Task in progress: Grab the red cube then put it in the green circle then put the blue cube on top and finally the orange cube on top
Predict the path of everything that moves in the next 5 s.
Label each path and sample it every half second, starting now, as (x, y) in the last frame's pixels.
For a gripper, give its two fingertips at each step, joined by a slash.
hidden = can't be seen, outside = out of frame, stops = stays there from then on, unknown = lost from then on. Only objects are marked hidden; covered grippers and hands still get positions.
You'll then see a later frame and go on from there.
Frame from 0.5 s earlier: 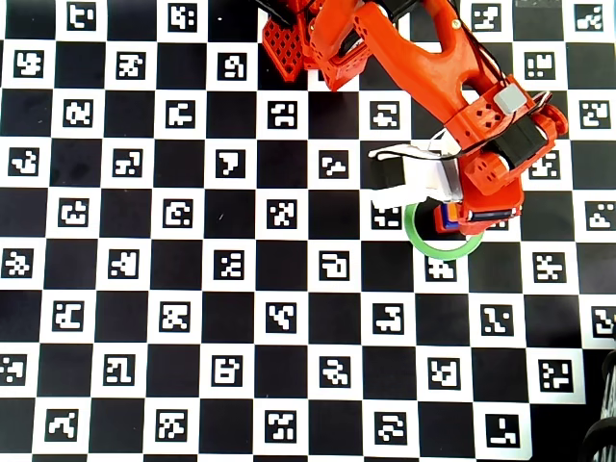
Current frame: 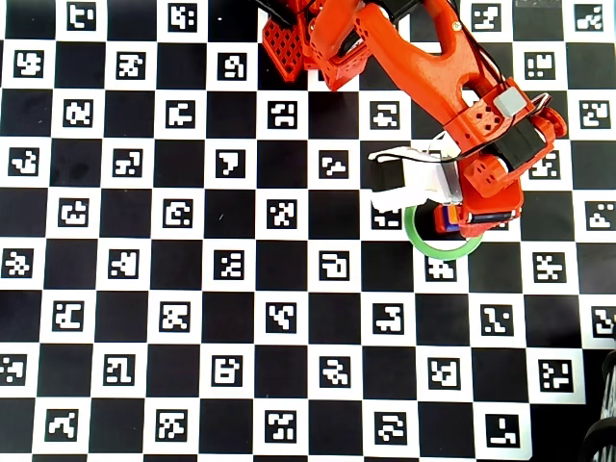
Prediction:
red robot gripper: (464, 195)/(470, 237) (465, 198)/(471, 251) (466, 200)/(472, 265) (398, 222)/(405, 270) (313, 222)/(321, 228) (317, 222)/(326, 222) (340, 221)/(351, 218) (338, 200)/(348, 198) (329, 175)/(339, 174) (326, 171)/(335, 170) (322, 171)/(333, 170)

